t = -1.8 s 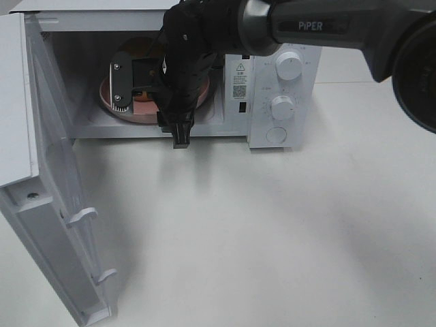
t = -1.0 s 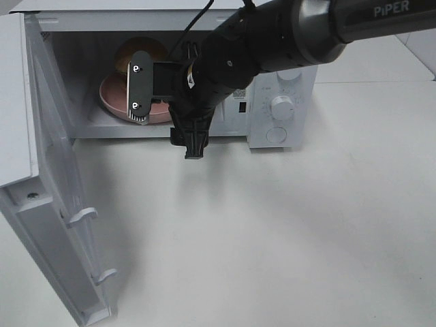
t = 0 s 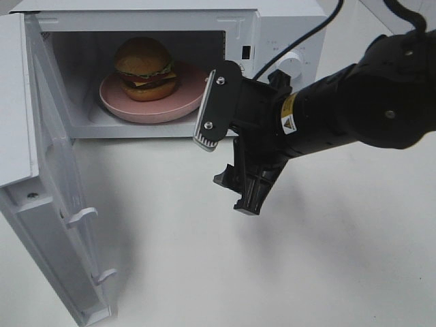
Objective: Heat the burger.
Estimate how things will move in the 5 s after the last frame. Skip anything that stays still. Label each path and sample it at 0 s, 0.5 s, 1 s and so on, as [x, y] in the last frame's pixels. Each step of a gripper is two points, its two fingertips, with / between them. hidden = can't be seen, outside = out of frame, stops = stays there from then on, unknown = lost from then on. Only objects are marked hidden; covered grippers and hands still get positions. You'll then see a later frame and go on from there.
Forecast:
right gripper: [217, 180]/[232, 151] [238, 187]/[251, 168] outside outside outside outside outside outside outside outside outside

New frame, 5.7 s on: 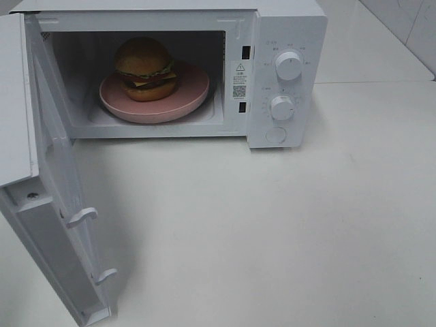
white microwave door: [45, 163] [45, 163] [45, 163] [45, 163] [45, 163] [52, 162] [93, 142] [140, 94] [140, 92] [139, 89] [138, 85]
left gripper: outside outside outside outside outside outside [43, 106]/[38, 102] [98, 102]/[93, 98] [138, 95]/[132, 91] [167, 78]/[161, 75] [205, 75]/[199, 72]

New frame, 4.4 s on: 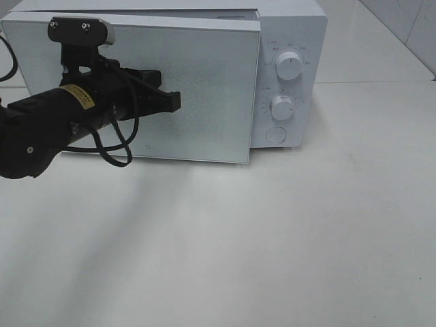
left gripper: [159, 78]/[153, 76] [198, 75]/[192, 73] [220, 74]/[212, 70] [216, 92]/[207, 88] [211, 146]/[200, 143] [163, 146]/[151, 143] outside outside outside outside outside

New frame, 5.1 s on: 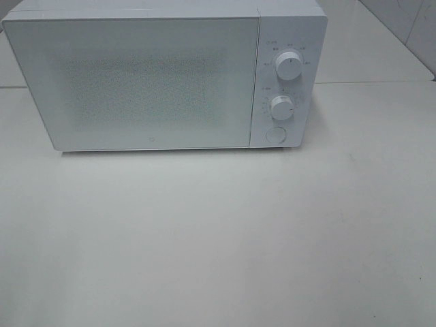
right gripper: outside outside outside outside outside outside outside outside [404, 95]/[431, 93] [379, 106]/[413, 105] [332, 126]/[371, 132]

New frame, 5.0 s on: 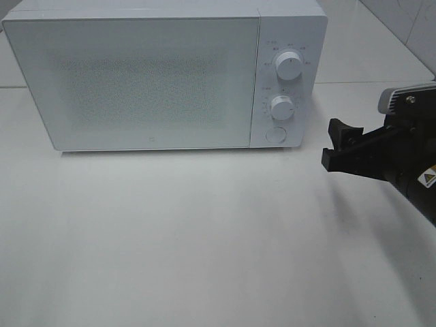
right gripper: [332, 126]/[371, 132] [329, 129]/[371, 135] [310, 120]/[351, 124] [288, 123]/[327, 124] [276, 114]/[315, 115] [264, 105]/[304, 105] [260, 112]/[300, 112] [260, 110]/[300, 109] [263, 107]/[298, 108] [267, 105]/[296, 109] [271, 102]/[294, 109]

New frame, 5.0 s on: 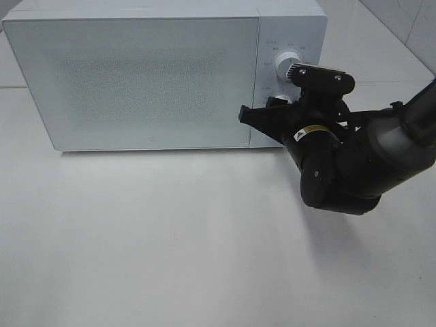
right gripper: [271, 102]/[294, 109] [277, 99]/[290, 114] [281, 97]/[284, 117] [283, 96]/[281, 118] [283, 96]/[281, 118] [283, 96]/[281, 118] [283, 95]/[281, 120] [286, 91]/[281, 126] [288, 86]/[284, 129] [282, 95]/[288, 119] [275, 107]/[294, 107]

